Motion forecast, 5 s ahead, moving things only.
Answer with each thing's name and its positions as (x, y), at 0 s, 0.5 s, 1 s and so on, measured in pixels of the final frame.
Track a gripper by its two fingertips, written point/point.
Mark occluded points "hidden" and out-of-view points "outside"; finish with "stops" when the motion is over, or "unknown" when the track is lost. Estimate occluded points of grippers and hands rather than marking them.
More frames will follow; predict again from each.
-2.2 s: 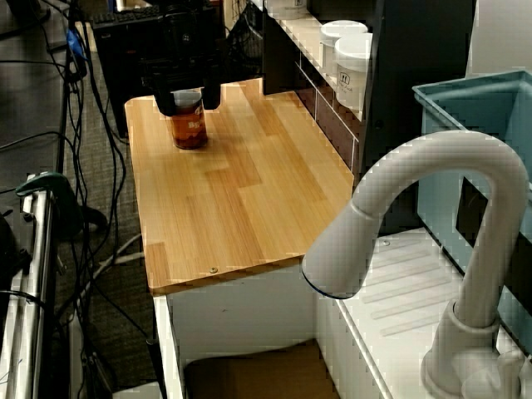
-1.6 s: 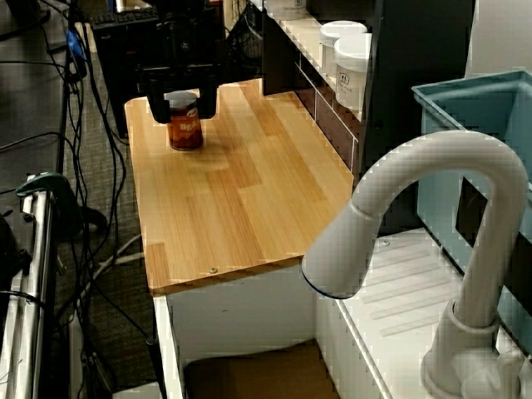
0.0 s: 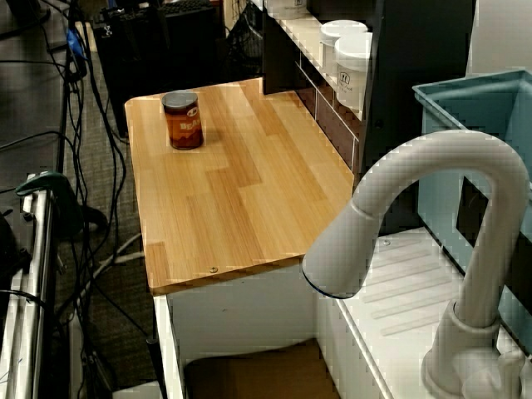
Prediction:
orange can of beans: (183, 121) (183, 121) (183, 121) (183, 121) (183, 121) (188, 132) (196, 150) (203, 167) stops
black robot gripper: (125, 63)/(165, 49) (130, 59)/(155, 44) (139, 59)/(153, 45) (151, 79)/(160, 62) (165, 102)/(171, 83) (179, 117)/(182, 96) (190, 129)/(190, 106) (197, 140)/(197, 115) (178, 110)/(197, 88) (167, 93)/(201, 72) (190, 123)/(226, 101)

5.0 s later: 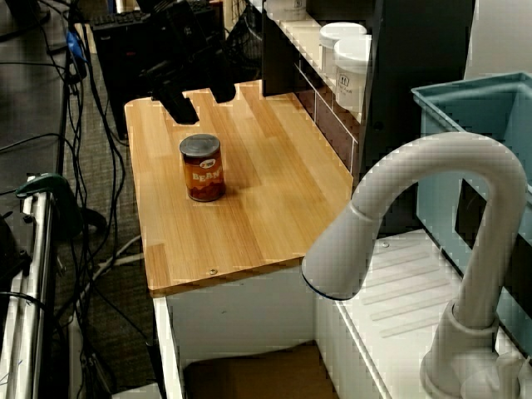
orange can of beans: (203, 167) (203, 167) (203, 167) (201, 166) (199, 155) (209, 135) (199, 116) stops
black robot gripper: (190, 123)/(226, 101) (189, 143)/(227, 120) (188, 164)/(228, 140) (192, 179)/(231, 156) (188, 180)/(229, 163) (191, 135)/(234, 128) (176, 105)/(220, 100) (170, 88)/(214, 82) (164, 71)/(207, 64) (157, 61)/(195, 49) (158, 66)/(188, 50)

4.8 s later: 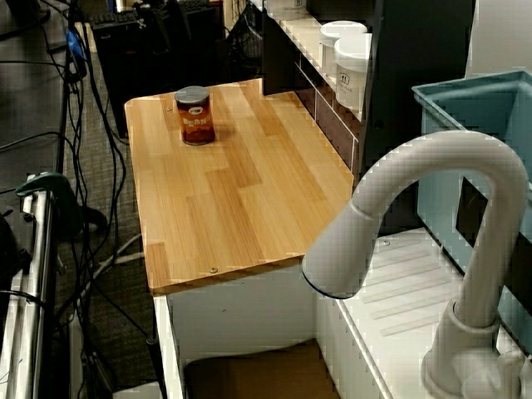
orange can of beans: (195, 116) (195, 116) (195, 116) (198, 120) (209, 133) (219, 139) (221, 141) (221, 141) (221, 145) (219, 155) (218, 166)
black robot gripper: (152, 57)/(186, 42) (167, 80)/(192, 62) (183, 100)/(202, 80) (184, 112)/(203, 90) (188, 118)/(209, 95) (190, 130)/(212, 106) (192, 127)/(211, 103) (195, 114)/(211, 91) (212, 115)/(225, 92) (222, 133)/(234, 110) (231, 151)/(244, 128)

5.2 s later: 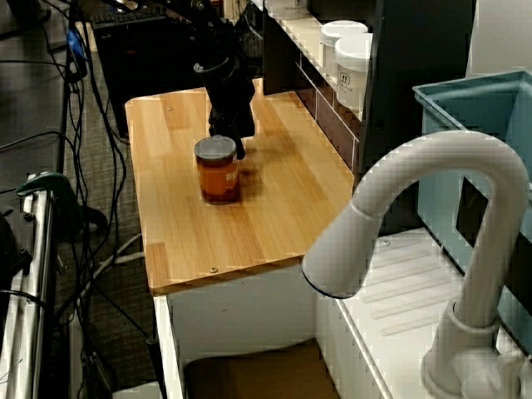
orange can of beans: (218, 170) (212, 179) (211, 186) (213, 193) (215, 200) (217, 202) (226, 209) (235, 217) (239, 219) (246, 223) (252, 224)
black robot gripper: (235, 159)/(248, 135) (219, 166)/(236, 142) (208, 174)/(228, 148) (202, 182)/(224, 156) (196, 191)/(220, 165) (192, 192)/(218, 165) (198, 203)/(225, 175) (206, 214)/(234, 184) (208, 219)/(238, 188) (214, 229)/(254, 197) (221, 232)/(266, 199)

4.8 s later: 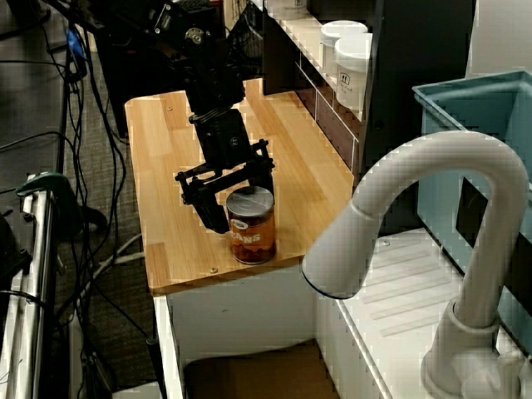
orange can of beans: (252, 224) (252, 224) (252, 224) (252, 224) (252, 224) (252, 224) (252, 224) (252, 224) (252, 224) (243, 216) (233, 209)
black robot gripper: (220, 232)/(265, 199) (221, 232)/(266, 199) (215, 218)/(260, 191) (204, 187)/(252, 174) (200, 173)/(251, 159) (210, 183)/(262, 166) (223, 199)/(278, 178) (235, 226)/(289, 204) (233, 268)/(287, 245) (225, 254)/(278, 232) (218, 239)/(269, 220)

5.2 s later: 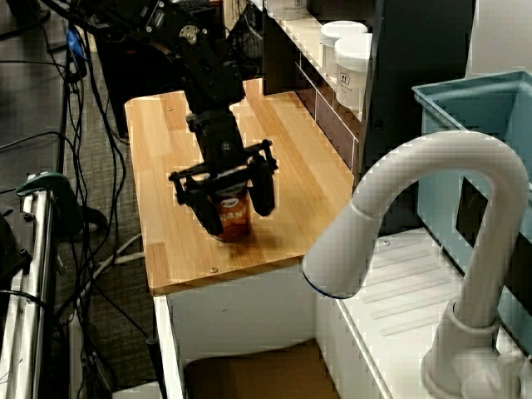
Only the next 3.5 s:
orange can of beans: (229, 205) (223, 187) (216, 168) (210, 149) stops
black robot gripper: (215, 234)/(265, 214) (204, 195)/(252, 178) (193, 157)/(238, 142) (183, 118)/(225, 105) (181, 97)/(223, 85) (182, 86)/(224, 75) (177, 99)/(223, 86) (185, 124)/(231, 109)

